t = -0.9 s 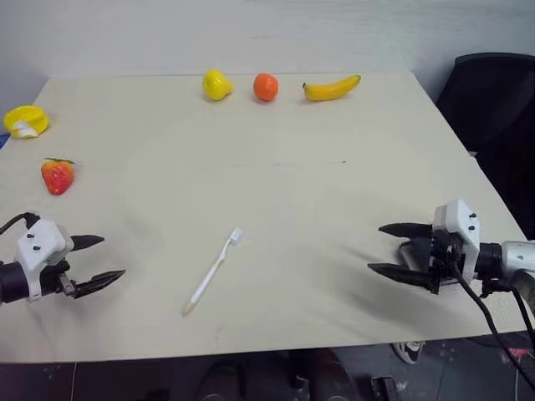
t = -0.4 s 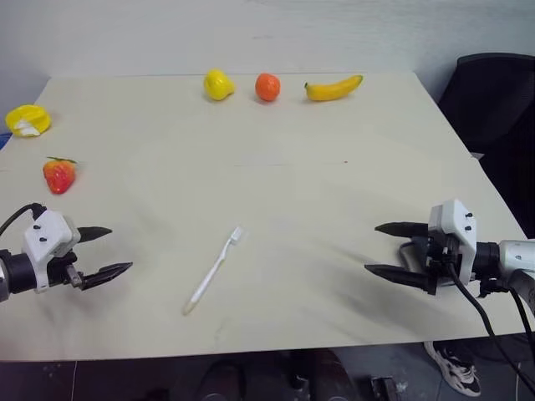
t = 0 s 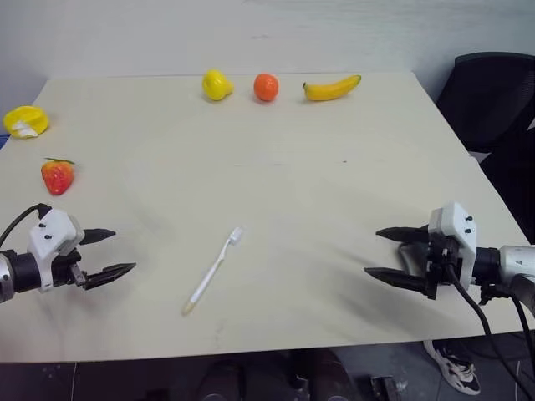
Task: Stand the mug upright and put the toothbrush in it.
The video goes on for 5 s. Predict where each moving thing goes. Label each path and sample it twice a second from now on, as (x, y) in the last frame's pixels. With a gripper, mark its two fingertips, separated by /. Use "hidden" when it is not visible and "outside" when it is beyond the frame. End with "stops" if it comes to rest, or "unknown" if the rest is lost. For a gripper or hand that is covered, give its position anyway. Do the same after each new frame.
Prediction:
blue mug: (441, 252) (441, 252) (441, 251) (440, 250) (446, 252) (449, 252) (436, 242) (267, 166) (272, 190) (293, 193) (301, 194)
left gripper: (116, 233)/(136, 264) (134, 216)/(152, 246) (196, 220)/(199, 260) (258, 225)/(246, 274) (275, 226)/(259, 278) (278, 225)/(263, 277) (269, 220)/(259, 270) (174, 199)/(187, 238) (179, 207)/(192, 246) (187, 218)/(200, 254) (191, 244)/(210, 274)
right gripper: (375, 233)/(364, 269) (375, 232)/(361, 270) (392, 244)/(376, 273) (408, 255)/(390, 276) (411, 251)/(400, 264) (410, 252)/(401, 260) (401, 241)/(395, 248) (250, 180)/(243, 185) (257, 205)/(249, 212) (282, 215)/(262, 237) (309, 226)/(292, 265)

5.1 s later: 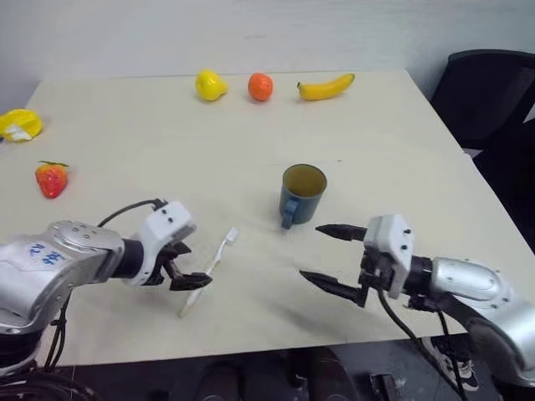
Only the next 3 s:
blue mug: (302, 194) (314, 196) (314, 196) (314, 196) (317, 197) (313, 195) (311, 195)
white toothbrush: (210, 272) (219, 268) (259, 222) (308, 165) (346, 128) (335, 156) (333, 176)
left gripper: (191, 251)/(212, 279) (217, 248)/(232, 265) (260, 207)/(269, 215) (309, 156)/(317, 162) (345, 126)/(352, 131) (290, 132)/(304, 154) (232, 156)/(241, 192)
right gripper: (315, 228)/(299, 271) (312, 226)/(298, 275) (328, 220)/(310, 266) (346, 210)/(321, 251) (364, 200)/(333, 237) (370, 205)/(342, 241) (385, 214)/(360, 249)

